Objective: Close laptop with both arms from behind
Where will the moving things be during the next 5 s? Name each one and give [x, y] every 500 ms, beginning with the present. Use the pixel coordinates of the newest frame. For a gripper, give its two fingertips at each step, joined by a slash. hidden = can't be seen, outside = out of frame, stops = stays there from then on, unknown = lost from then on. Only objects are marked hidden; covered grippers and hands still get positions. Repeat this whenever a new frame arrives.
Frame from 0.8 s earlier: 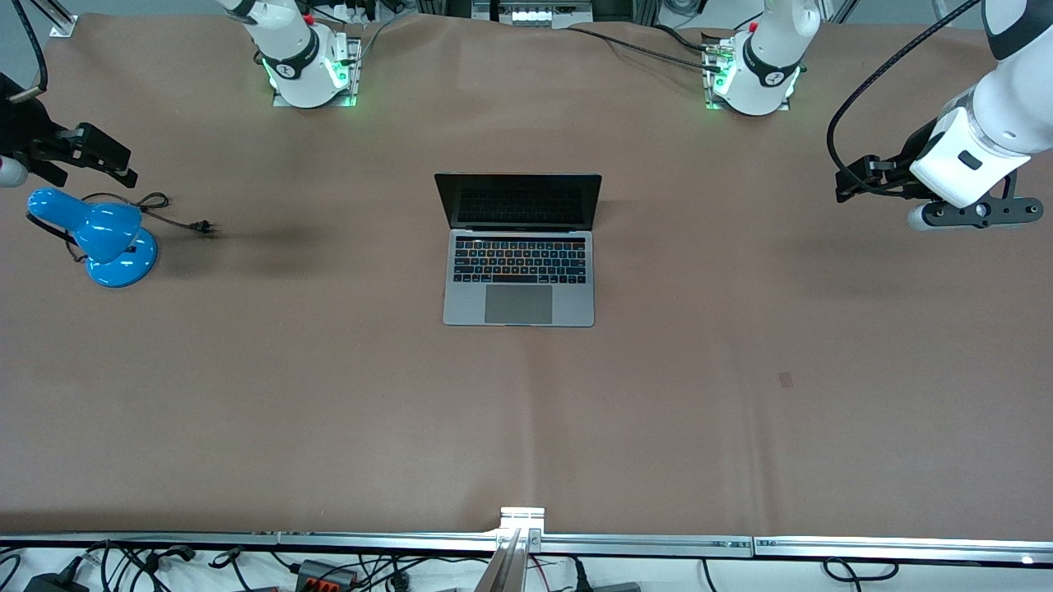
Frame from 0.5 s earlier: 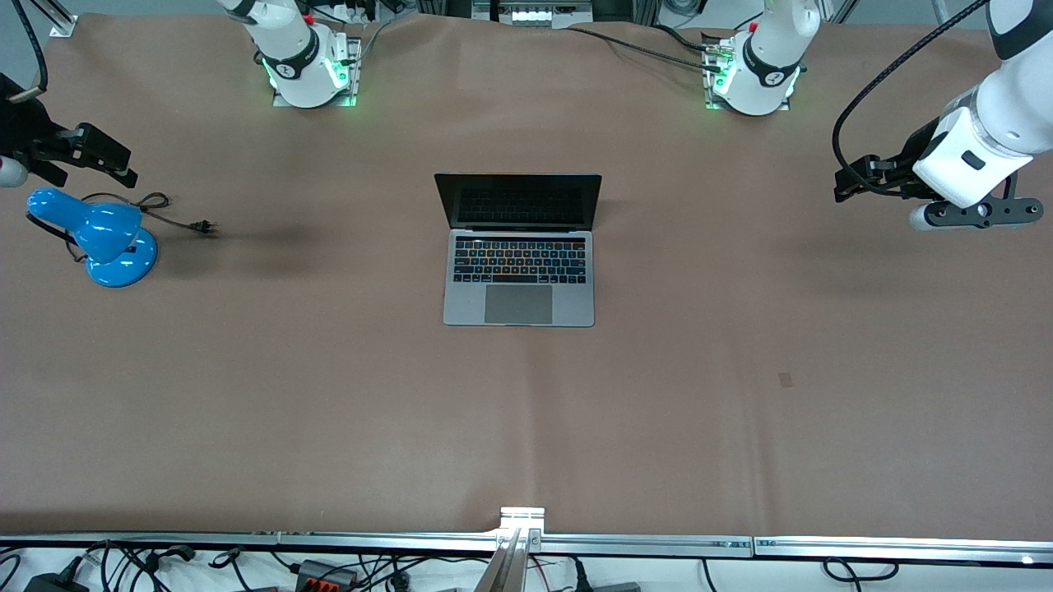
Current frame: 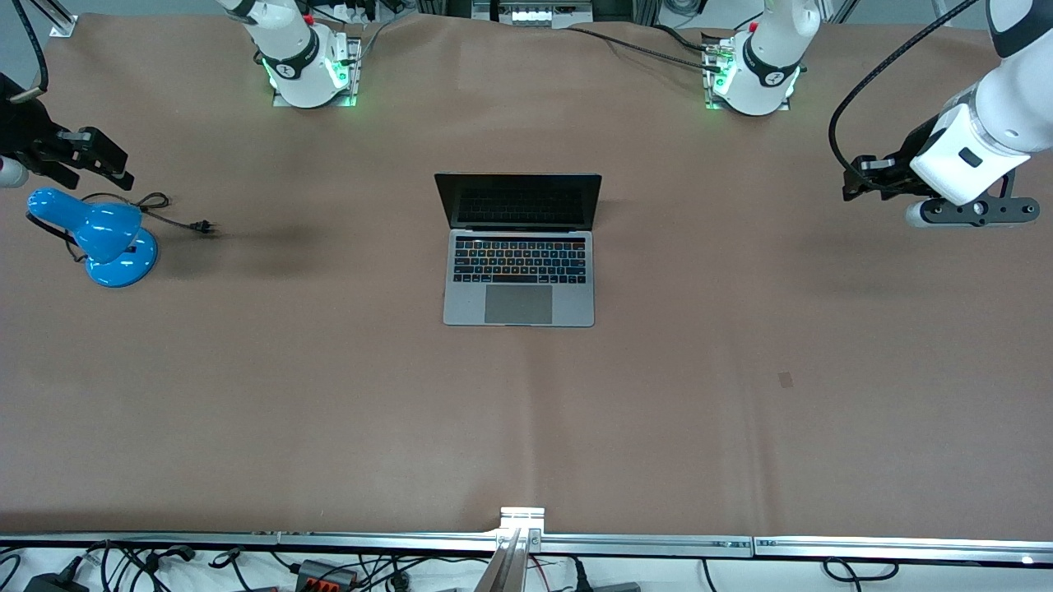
silver laptop: [518, 248] [518, 248] [518, 248] [518, 248] [518, 248] [518, 249] [518, 253] [518, 264] [518, 274] stops
robot's left gripper: [845, 195]/[883, 194] [846, 189]/[847, 189] [764, 200]/[765, 200] [667, 184]/[667, 184] [601, 154]/[602, 154] [587, 172]/[587, 172] [583, 183]/[583, 183] [582, 207]/[583, 207] [583, 243]/[584, 243] [583, 271]/[583, 271] [581, 291]/[581, 290]
robot's right gripper: [76, 183]/[129, 185] [113, 181]/[115, 181] [176, 189]/[176, 189] [301, 180]/[302, 179] [413, 148]/[413, 148] [438, 146]/[439, 146] [447, 168]/[447, 168] [455, 190]/[456, 190] [452, 222]/[453, 222] [455, 265]/[456, 265] [456, 291]/[456, 291]

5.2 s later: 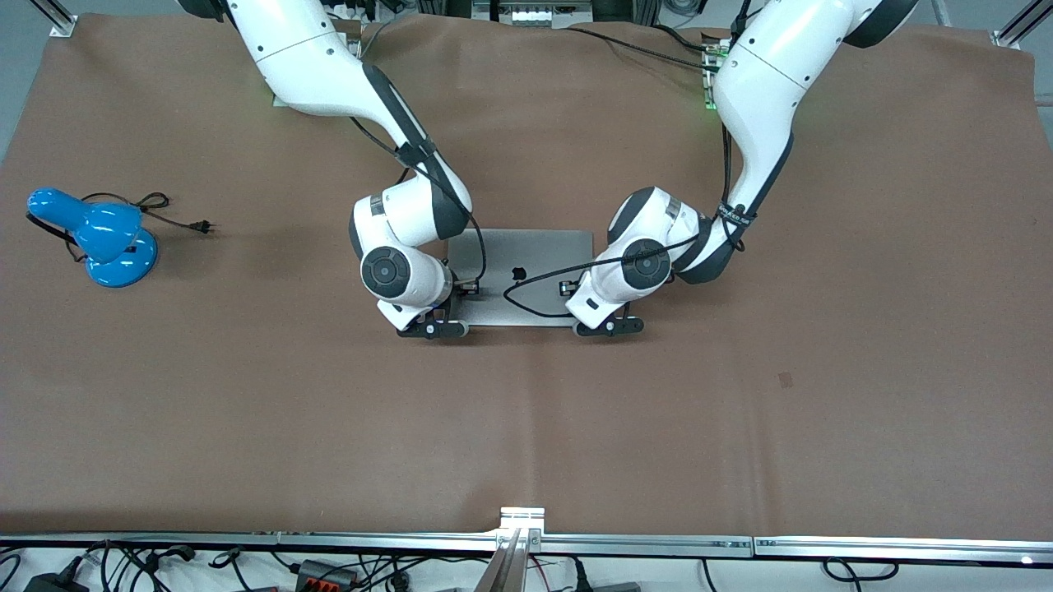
robot's left gripper: [580, 292]/[580, 292] [579, 297]/[580, 297] [620, 285]/[621, 285] [679, 256]/[679, 256] [730, 237]/[730, 236] [835, 189]/[857, 190] [836, 210]/[900, 212] [849, 211]/[914, 211] stops
robot's right gripper: [456, 293]/[457, 293] [456, 297]/[457, 297] [405, 303]/[405, 303] [276, 301]/[278, 301] [191, 278]/[227, 275] [121, 276]/[185, 278] [56, 283]/[123, 284] [59, 272]/[125, 274] [77, 232]/[140, 233] [81, 219]/[144, 221] [74, 199]/[137, 201]

